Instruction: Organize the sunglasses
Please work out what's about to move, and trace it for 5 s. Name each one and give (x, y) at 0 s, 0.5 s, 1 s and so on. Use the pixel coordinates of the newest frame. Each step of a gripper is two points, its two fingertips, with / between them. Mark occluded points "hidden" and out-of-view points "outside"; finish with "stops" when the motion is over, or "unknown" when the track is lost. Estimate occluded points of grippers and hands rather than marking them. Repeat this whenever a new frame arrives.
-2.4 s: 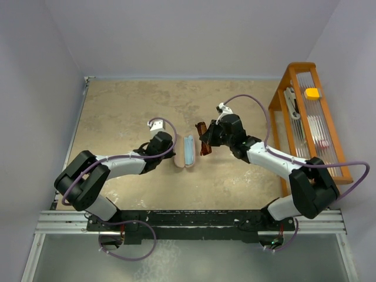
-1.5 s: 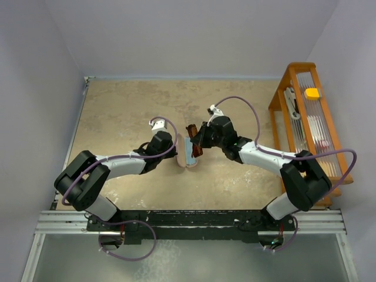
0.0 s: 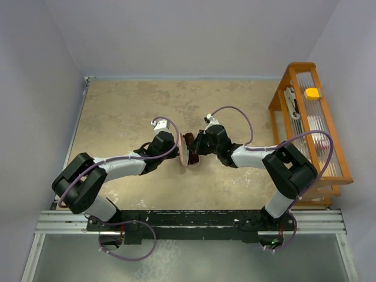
robot's right gripper: (188, 148)/(188, 148) (188, 149)/(188, 149) (188, 149)/(188, 149) (189, 149)/(189, 149) (191, 150)/(191, 150) (192, 153)/(194, 153) (195, 152)/(199, 152) (204, 148)/(204, 148) (202, 147)/(202, 147) (198, 141)/(198, 141) (197, 140)/(197, 140)

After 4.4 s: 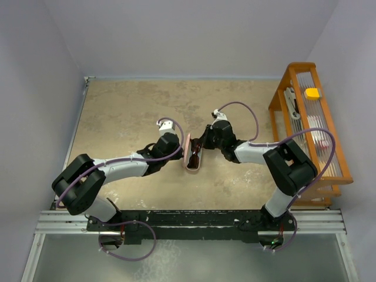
robot's left gripper: (182, 150)/(182, 150) (181, 150)/(182, 150) (181, 150)/(182, 150) (182, 149)/(182, 149) (183, 149)/(183, 149) (182, 149)/(182, 149) (187, 144)/(188, 143) (188, 148)/(189, 148) stops
robot's right gripper: (198, 141)/(198, 141) (197, 140)/(197, 140) (199, 135)/(199, 135) (200, 145)/(200, 145) (200, 150)/(200, 150) (200, 152)/(200, 152) (200, 151)/(200, 151) (200, 151)/(200, 151) (200, 152)/(200, 152) (202, 152)/(202, 152) (206, 151)/(206, 151)

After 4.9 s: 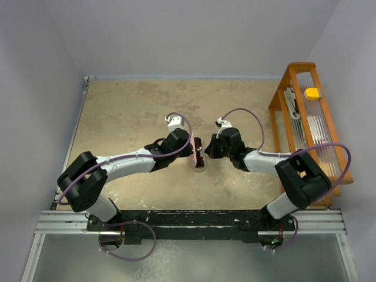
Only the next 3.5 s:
robot's left gripper: (191, 147)/(192, 147) (191, 147)/(192, 147) (196, 145)/(197, 145) (200, 151)/(201, 151) (194, 144)/(196, 144) (178, 133)/(189, 133) (166, 133)/(179, 132) (157, 134)/(180, 132)
robot's right gripper: (205, 150)/(205, 150) (205, 153)/(205, 153) (204, 151)/(204, 151) (204, 151)/(204, 151) (204, 151)/(205, 151) (205, 149)/(209, 148) (203, 148)/(219, 147) (204, 148)/(220, 146)

